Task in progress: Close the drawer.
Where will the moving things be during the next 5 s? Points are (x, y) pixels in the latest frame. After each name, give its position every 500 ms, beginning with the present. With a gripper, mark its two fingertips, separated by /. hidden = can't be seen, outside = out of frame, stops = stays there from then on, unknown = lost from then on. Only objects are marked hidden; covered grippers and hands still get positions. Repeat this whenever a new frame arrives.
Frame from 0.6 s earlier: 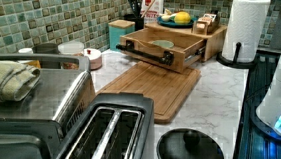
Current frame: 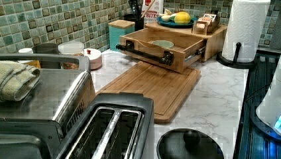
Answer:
wooden drawer with black handle: (162, 48) (162, 48) (162, 48) (162, 48) (162, 48) (162, 48) (162, 48) (168, 44) (176, 40) (182, 37) (183, 36)
black robot gripper: outside outside outside (123, 52)/(126, 53) (126, 59)/(129, 60) (128, 63)/(131, 64) (131, 58)/(134, 59) (140, 53)/(143, 54) (151, 48)/(154, 49) (159, 44)/(162, 45) (159, 44)/(162, 45)

